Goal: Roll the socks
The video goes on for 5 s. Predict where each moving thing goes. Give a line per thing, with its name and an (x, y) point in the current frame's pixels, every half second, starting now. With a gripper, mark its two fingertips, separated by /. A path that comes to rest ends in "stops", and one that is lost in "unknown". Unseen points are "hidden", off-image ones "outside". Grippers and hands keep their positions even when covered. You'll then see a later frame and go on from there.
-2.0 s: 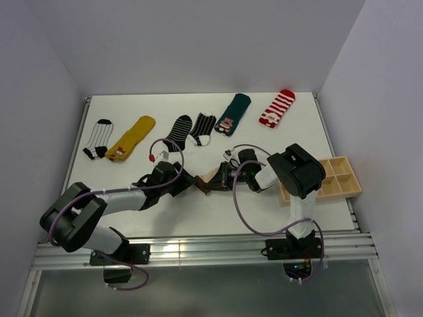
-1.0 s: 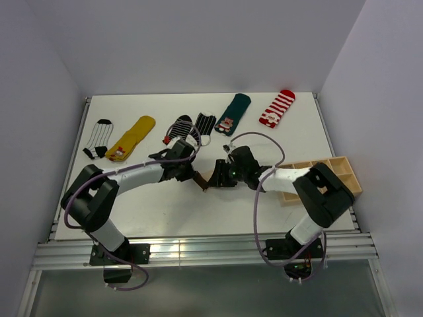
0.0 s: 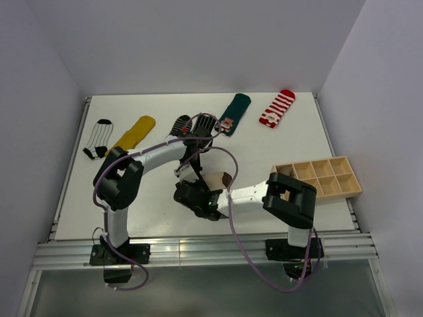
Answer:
beige and brown sock: (213, 180) (211, 180) (207, 180) (205, 180) (204, 180) (204, 179) (202, 180) (200, 180) (200, 180) stops
robot's left gripper: (190, 177)/(193, 177) (184, 181)/(187, 180) (177, 190)/(186, 185) (188, 176)/(197, 174) (198, 177)/(199, 177) (199, 175)/(199, 175) (198, 174)/(198, 174) (192, 171)/(196, 170) (176, 154)/(185, 149) (179, 189)/(190, 184) (184, 182)/(192, 178)
robot's right gripper: (190, 188)/(199, 183) (194, 187)/(195, 186) (195, 191)/(196, 191) (195, 191)/(196, 190) (195, 191)/(196, 190) (202, 191)/(203, 190) (201, 193)/(202, 192) (196, 190)/(197, 190) (198, 189)/(198, 189) stops

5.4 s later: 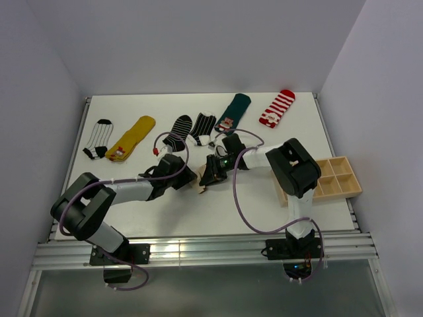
beige and brown sock: (203, 178) (205, 178) (206, 176) (203, 176) (199, 176) (199, 177) (198, 177) (198, 176) (197, 175) stops
robot's left gripper: (188, 180)/(196, 176) (192, 177)/(196, 175) (192, 177)/(196, 175) (191, 177)/(196, 175) (181, 177)/(193, 170) (176, 180)/(186, 173) (184, 183)/(191, 178) (186, 177)/(191, 173) (184, 174)/(191, 172) (185, 174)/(192, 173) (182, 175)/(193, 172)
robot's right gripper: (200, 185)/(203, 186) (207, 182)/(215, 179) (195, 188)/(205, 181) (198, 184)/(200, 182) (200, 178)/(200, 178) (198, 181)/(198, 181) (196, 184)/(196, 184) (198, 180)/(203, 178) (190, 187)/(199, 180) (188, 184)/(197, 177) (193, 179)/(193, 179)

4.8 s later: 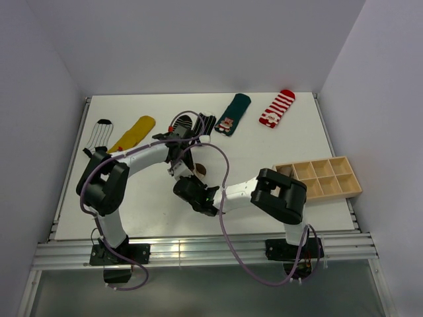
beige and brown sock: (196, 173) (192, 173) (189, 177) (188, 180) (189, 180) hidden hidden (190, 178) hidden (218, 168) hidden
robot's left gripper: (184, 174)/(192, 172) (170, 169)/(184, 162) (166, 180)/(178, 172) (176, 183)/(185, 176) (181, 179)/(187, 174) (180, 176)/(188, 172) (181, 176)/(189, 173) (181, 176)/(190, 173) (167, 155)/(181, 149) (120, 142)/(137, 132) (101, 162)/(122, 150)
robot's right gripper: (192, 179)/(192, 179) (194, 178)/(194, 178) (193, 181)/(193, 181) (191, 184)/(191, 184) (192, 181)/(196, 180) (185, 183)/(197, 174) (185, 188)/(196, 177) (188, 182)/(192, 178) (194, 186)/(199, 182) (217, 177)/(222, 174) (277, 159)/(283, 161)

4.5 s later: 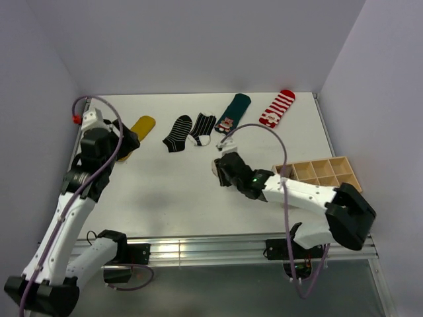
beige and brown sock: (218, 168) hidden hidden (302, 174) hidden (307, 175) (304, 172) (300, 168) (298, 166) stops
wooden compartment tray: (316, 180) (316, 180) (316, 180) (316, 180) (317, 180) (317, 180) (314, 177) (312, 174) stops
robot's left gripper: (117, 144)/(136, 134) (100, 163)/(122, 151) (99, 165)/(121, 153) stops
robot's right gripper: (219, 174)/(225, 172) (281, 160)/(287, 163) (305, 169)/(310, 172) (298, 165)/(304, 169) (307, 170)/(312, 174) (316, 173)/(321, 177) (309, 172)/(314, 176) (303, 167)/(308, 171) (300, 166)/(305, 169) (294, 164)/(299, 167) (294, 167)/(298, 170)

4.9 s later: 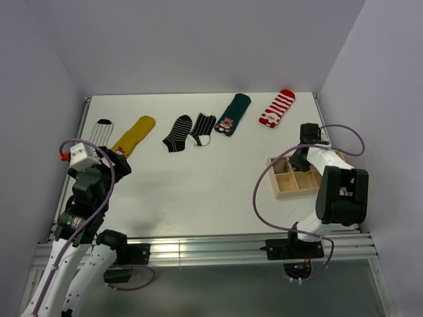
robot's right gripper: (294, 166)/(299, 169) (294, 166)/(298, 170) (292, 166)/(301, 174) (298, 161)/(307, 169) (298, 161)/(304, 167) (296, 163)/(303, 171) (298, 164)/(302, 167) (299, 165)/(303, 168) (275, 135)/(285, 140) (204, 127)/(211, 125) (192, 146)/(198, 143)

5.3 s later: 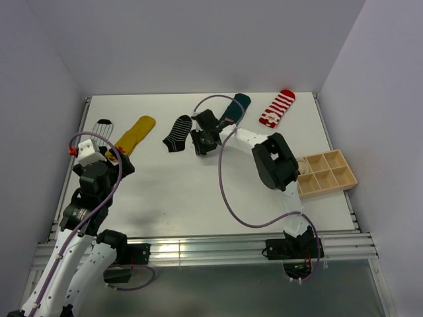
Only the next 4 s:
black striped sock with white heel and toe: (204, 139) (197, 175) (199, 170) (198, 170) (198, 170) (193, 176) (189, 180) stops
robot's left gripper: (103, 167)/(126, 156) (104, 166)/(127, 156) (110, 166)/(133, 157) (112, 166)/(134, 157) (126, 169)/(147, 161) (145, 180)/(161, 171) (167, 188)/(176, 184) (177, 185)/(178, 185) (178, 185)/(178, 185)
robot's right gripper: (197, 155)/(203, 153) (189, 193)/(195, 189) (189, 195)/(195, 189) (192, 195)/(198, 188) (192, 188)/(192, 188) (184, 193)/(184, 193) (183, 196)/(183, 196) stops

